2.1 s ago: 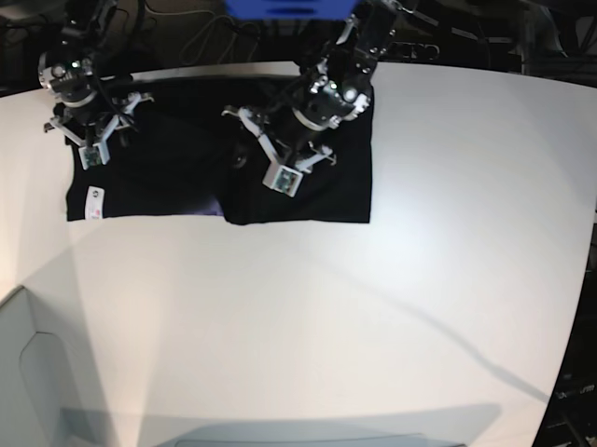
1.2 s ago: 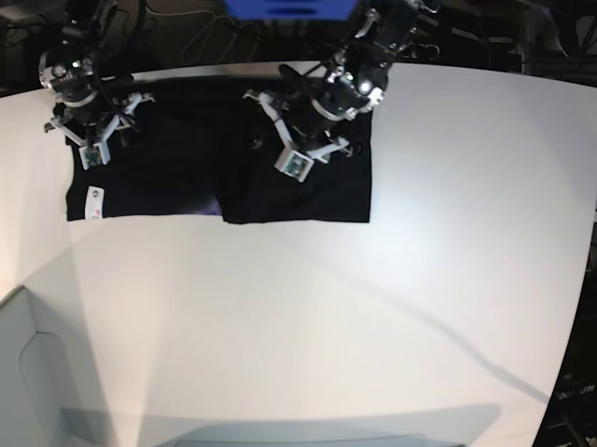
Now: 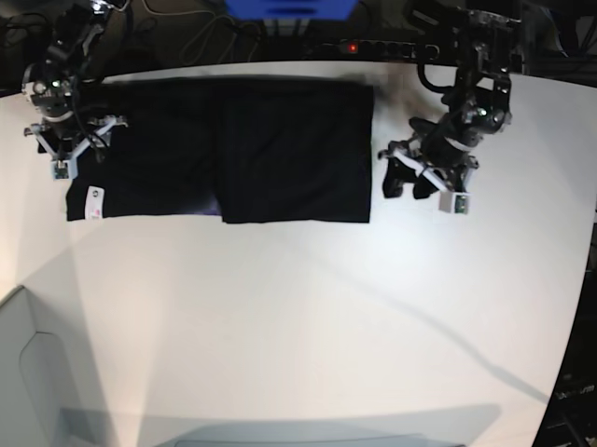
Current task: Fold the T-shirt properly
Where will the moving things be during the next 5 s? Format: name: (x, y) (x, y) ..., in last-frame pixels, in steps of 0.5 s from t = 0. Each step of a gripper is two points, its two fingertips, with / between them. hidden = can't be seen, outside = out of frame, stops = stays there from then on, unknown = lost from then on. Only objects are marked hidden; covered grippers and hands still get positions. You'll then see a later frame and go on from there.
black T-shirt with sun print: (222, 150) (218, 155) (215, 160) (211, 166) (238, 166) (266, 166) (287, 165) (301, 161) (315, 155) stops
robot's left gripper: (412, 200)/(387, 197) (417, 192)/(392, 191) (418, 183)/(394, 181) (418, 180)/(393, 178) (396, 181)/(372, 181) (361, 191)/(338, 188) (360, 190)/(336, 187) (417, 184)/(392, 185) (418, 169)/(395, 172) (418, 168)/(395, 171) (470, 166)/(446, 170)
robot's right gripper: (104, 158)/(75, 160) (107, 164)/(80, 166) (100, 177)/(95, 178) (80, 202)/(75, 203) (158, 187)/(153, 189) (256, 191)/(251, 194) (322, 183)/(318, 188) (323, 175)/(320, 180) (353, 154)/(350, 159) (367, 146)/(364, 151) (379, 143)/(367, 170)

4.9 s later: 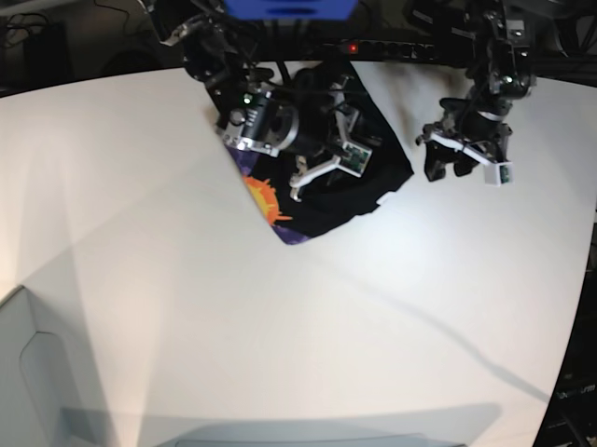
robot's left gripper: (455, 172)/(430, 175) (516, 157)/(493, 164) (515, 156)/(492, 163) (511, 153)/(488, 161) (511, 153)/(488, 161) (511, 153)/(488, 161) (513, 154)/(491, 162) (549, 154)/(528, 165) (559, 151)/(539, 162) stops
robot's right gripper: (373, 140)/(363, 163) (348, 165)/(332, 191) (327, 155)/(312, 180) (309, 165)/(295, 190) (307, 165)/(293, 191) (313, 164)/(312, 166) (350, 101)/(349, 104) (359, 72)/(355, 104) (343, 126)/(334, 157) (329, 182)/(319, 207) (367, 83)/(363, 106)

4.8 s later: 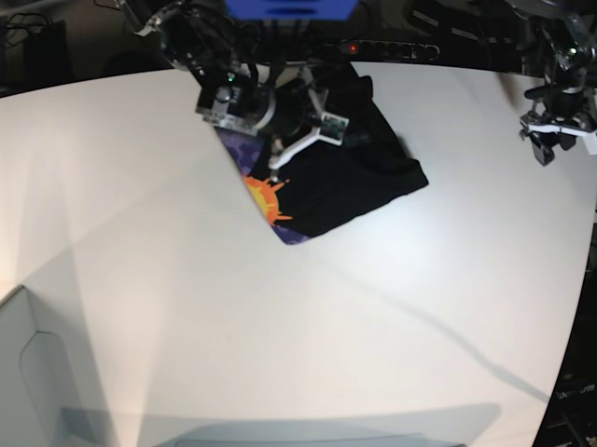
black T-shirt with sun print: (319, 154) (319, 154) (319, 154) (321, 151) (323, 149) (280, 179) (226, 197) (190, 194) (180, 191) (185, 189) (188, 187)
robot's left gripper: (563, 150)/(543, 162) (561, 149)/(541, 161) (480, 140)/(465, 155) (396, 123)/(376, 138) (376, 126)/(371, 129) (347, 191)/(340, 189) (261, 248)/(257, 241) (190, 249)/(189, 238) (184, 338)/(170, 300) (437, 308)/(400, 294) (510, 236)/(474, 235)
robot's right gripper: (342, 124)/(334, 147) (365, 88)/(362, 112) (316, 159)/(302, 190) (305, 167)/(289, 198) (292, 178)/(274, 208) (228, 225)/(202, 248) (110, 228)/(79, 236) (78, 186)/(49, 185) (83, 186)/(54, 185) (124, 179)/(97, 181) (130, 163)/(102, 165)

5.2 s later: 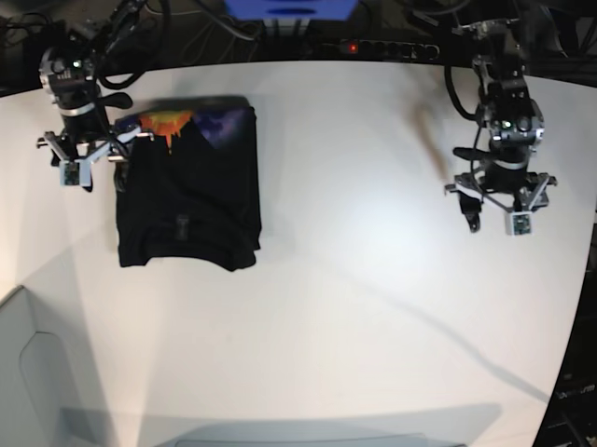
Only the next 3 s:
black T-shirt with sun print: (188, 187) (189, 186) (193, 179) stops
robot's left gripper: (512, 225)/(476, 228) (504, 183)/(469, 186) (518, 158)/(485, 165) (511, 127)/(494, 130) (513, 46)/(513, 46) outside outside
robot's right gripper: (123, 186)/(94, 187) (208, 161)/(207, 161) (239, 130)/(238, 130) (183, 161)/(182, 162) (126, 74)/(125, 74) (134, 18)/(133, 18) outside

